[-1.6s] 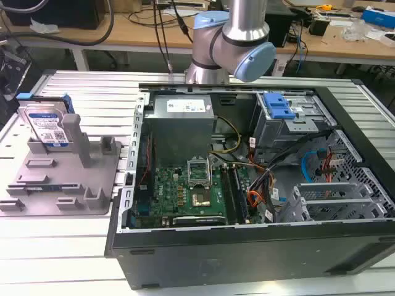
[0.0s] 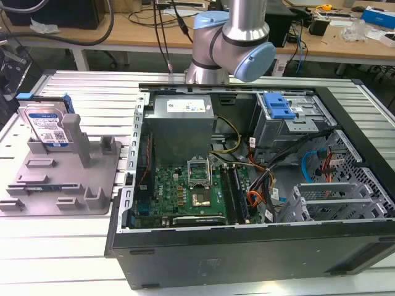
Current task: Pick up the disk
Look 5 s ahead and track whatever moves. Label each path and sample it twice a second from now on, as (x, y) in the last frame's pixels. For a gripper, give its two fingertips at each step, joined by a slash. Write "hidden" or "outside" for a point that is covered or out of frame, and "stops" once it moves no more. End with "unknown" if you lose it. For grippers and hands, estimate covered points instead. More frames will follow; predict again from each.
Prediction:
robot gripper: (5, 125)/(15, 111) (5, 124)/(15, 111) (5, 124)/(15, 111) (5, 124)/(15, 110) (6, 123)/(15, 109) (6, 122)/(15, 109) (6, 121)/(15, 108) (6, 120)/(15, 107) (7, 117)/(16, 106) (7, 115)/(17, 104) (8, 113)/(17, 102)

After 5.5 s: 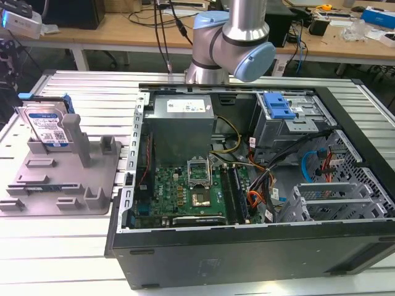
robot gripper: (8, 112)/(17, 101) (8, 112)/(17, 101) (9, 110)/(18, 99) (12, 106)/(22, 95) (15, 103)/(25, 90) (16, 100)/(26, 87) (16, 97)/(25, 85) stops

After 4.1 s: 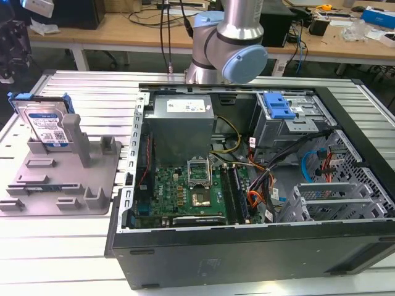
robot gripper: (15, 92)/(24, 80) (16, 93)/(25, 82) (17, 95)/(25, 83) (18, 96)/(26, 84) (18, 97)/(27, 86) (19, 99)/(28, 88) (20, 102)/(29, 90) (21, 103)/(29, 92) (21, 105)/(30, 93) stops

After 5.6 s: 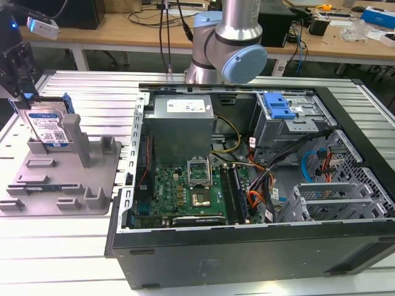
robot gripper: (23, 109)/(31, 97) (24, 110)/(32, 99) (25, 111)/(33, 100) (25, 112)/(33, 101) (26, 114)/(34, 102) (26, 115)/(34, 103) stops

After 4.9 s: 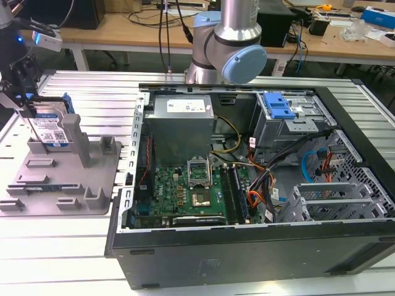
hard disk in blue caddy: (48, 123) (48, 122) (48, 122) (48, 122) (48, 122) (48, 122) (48, 123) (48, 123) (48, 123) (46, 119) (44, 114)
robot gripper: (28, 117)/(36, 105) (29, 116)/(34, 108) (29, 116)/(33, 109) (29, 116)/(33, 109) (29, 116)/(33, 109) (29, 117)/(33, 109) (29, 117)/(33, 110) (29, 118)/(33, 110) (28, 118)/(33, 110) (27, 114)/(31, 107) (24, 109)/(28, 102)

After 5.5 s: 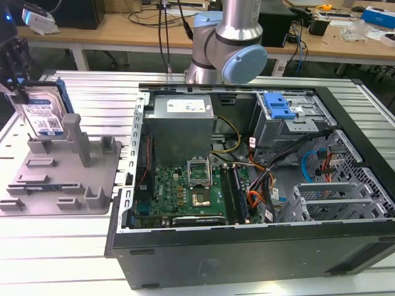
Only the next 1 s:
hard disk in blue caddy: (41, 109) (37, 98) (33, 88)
robot gripper: (21, 103)/(25, 96) (15, 91)/(19, 84) (9, 80)/(13, 72)

